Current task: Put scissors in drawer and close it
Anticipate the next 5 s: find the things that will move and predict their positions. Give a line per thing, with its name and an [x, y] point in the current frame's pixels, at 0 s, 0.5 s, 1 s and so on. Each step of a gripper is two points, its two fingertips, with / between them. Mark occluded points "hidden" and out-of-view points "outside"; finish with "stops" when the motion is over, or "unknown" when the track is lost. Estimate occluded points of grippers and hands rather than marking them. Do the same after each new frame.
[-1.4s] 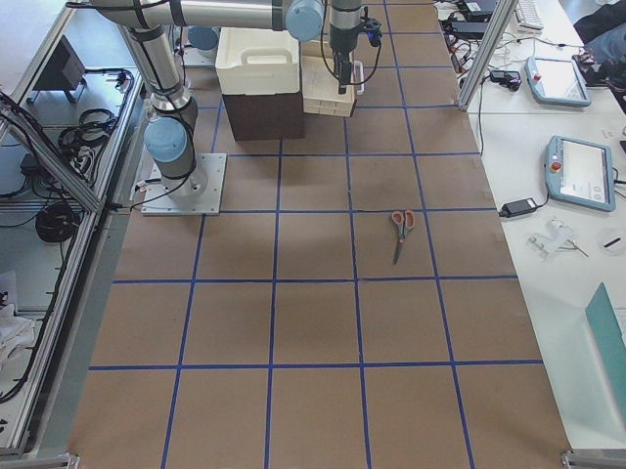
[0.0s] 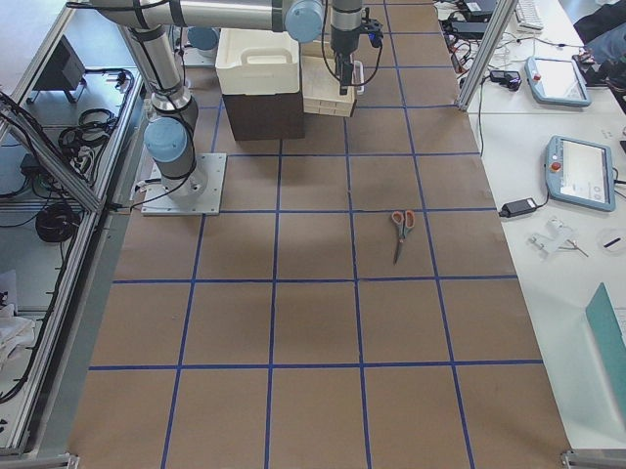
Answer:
robot's right gripper: [339, 76]/[343, 94] [339, 76]/[343, 94] [341, 77]/[346, 95] [348, 96]/[360, 114] [349, 112]/[362, 131] [352, 130]/[367, 148] [363, 148]/[388, 160] [374, 179]/[402, 187] [382, 198]/[408, 206] [390, 213]/[416, 220] [392, 228]/[418, 237]

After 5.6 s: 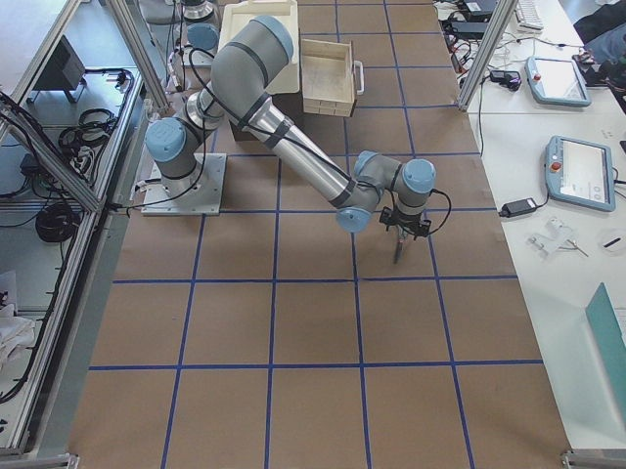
orange-handled scissors: [402, 232] [401, 231] [401, 226] [397, 172] [393, 118] [382, 90] [366, 77] [350, 65] [339, 62] [330, 67] [327, 71]
robot's right gripper: [388, 228]/[413, 237] [391, 232]/[405, 237] [397, 230]/[405, 233] [402, 195]/[411, 197] [394, 133]/[403, 134] [379, 84]/[387, 83] [360, 62]/[368, 62] [346, 59]/[353, 59] [334, 70]/[342, 70] [326, 71]/[334, 72] [320, 73]/[327, 74]

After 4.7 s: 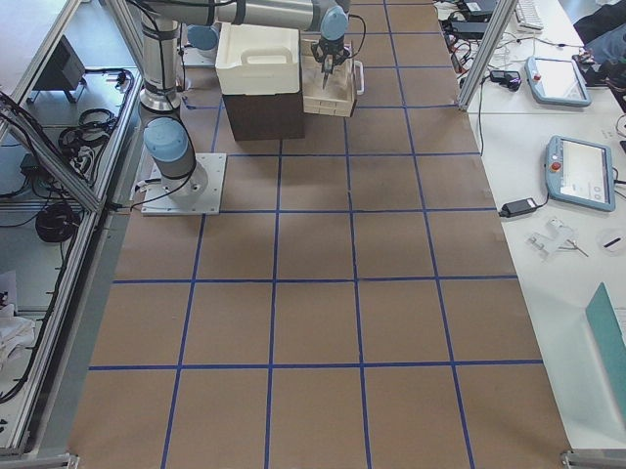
robot's left gripper: outside outside outside outside outside [370, 2]/[376, 13] [380, 36]/[386, 48] [378, 54]/[382, 66] [375, 62]/[379, 75] [369, 65]/[373, 78] [363, 66]/[367, 79]
robot's right gripper: [323, 71]/[331, 73] [319, 74]/[327, 75] [317, 74]/[328, 76] [320, 57]/[342, 64] [347, 45]/[360, 60] [365, 52]/[369, 71] [359, 61]/[362, 81] [354, 68]/[357, 86] [350, 66]/[351, 84] [337, 64]/[338, 82] [330, 65]/[333, 83]

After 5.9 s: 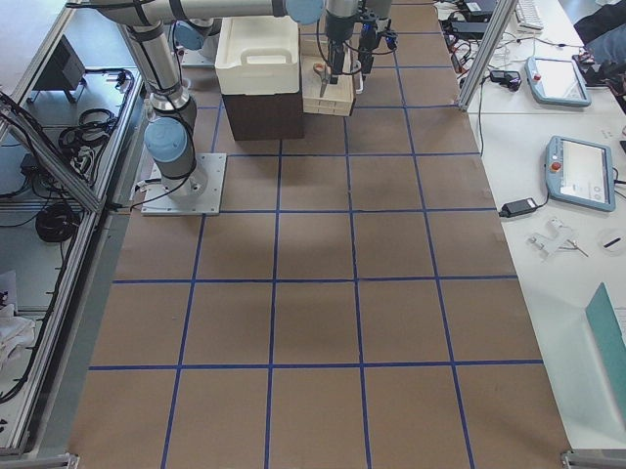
orange-handled scissors: [324, 76] [322, 76] [321, 75] [320, 75] [319, 75] [319, 75] [318, 75] [315, 75] [310, 75] [304, 75] [297, 75]
wooden drawer with white handle: [327, 77] [325, 77] [324, 76] [323, 76] [322, 76] [322, 76] [321, 76] [318, 76] [313, 75] [306, 75] [299, 74]
robot's left gripper: [358, 65]/[361, 78] [355, 64]/[358, 77] [353, 62]/[356, 75] [359, 57]/[362, 70] [361, 57]/[364, 69] [358, 61]/[361, 73] [354, 61]/[357, 74] [350, 60]/[352, 73] [344, 56]/[346, 69] [339, 53]/[341, 67] [333, 53]/[335, 66]

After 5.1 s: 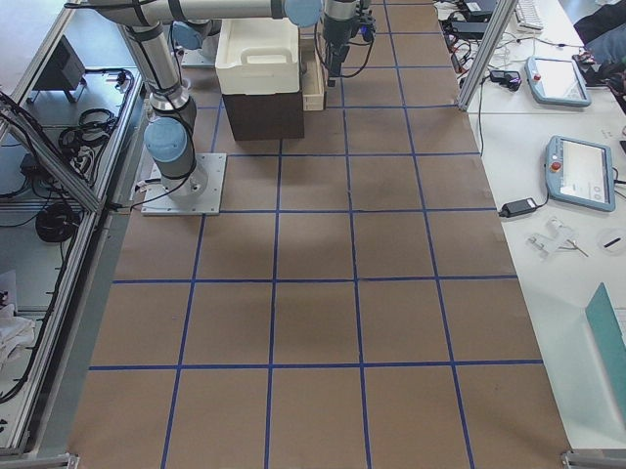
wooden drawer with white handle: [298, 74] [292, 74] [287, 74] [283, 74] [281, 74] stops
robot's left gripper: [332, 53]/[334, 66] [327, 51]/[328, 64] [321, 51]/[322, 65] [316, 50]/[317, 65] [313, 51]/[314, 65] [311, 52]/[312, 66] [308, 52]/[309, 66] [311, 50]/[313, 64] [331, 35]/[332, 50] outside/[348, 11] outside

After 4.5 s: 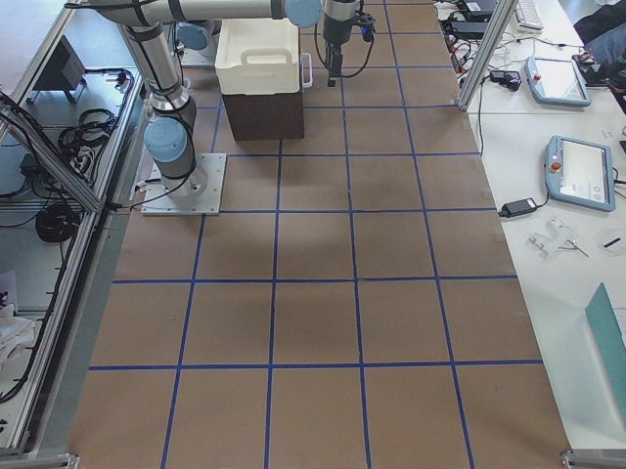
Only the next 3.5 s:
robot's left gripper: outside/[349, 9] outside outside outside outside stops

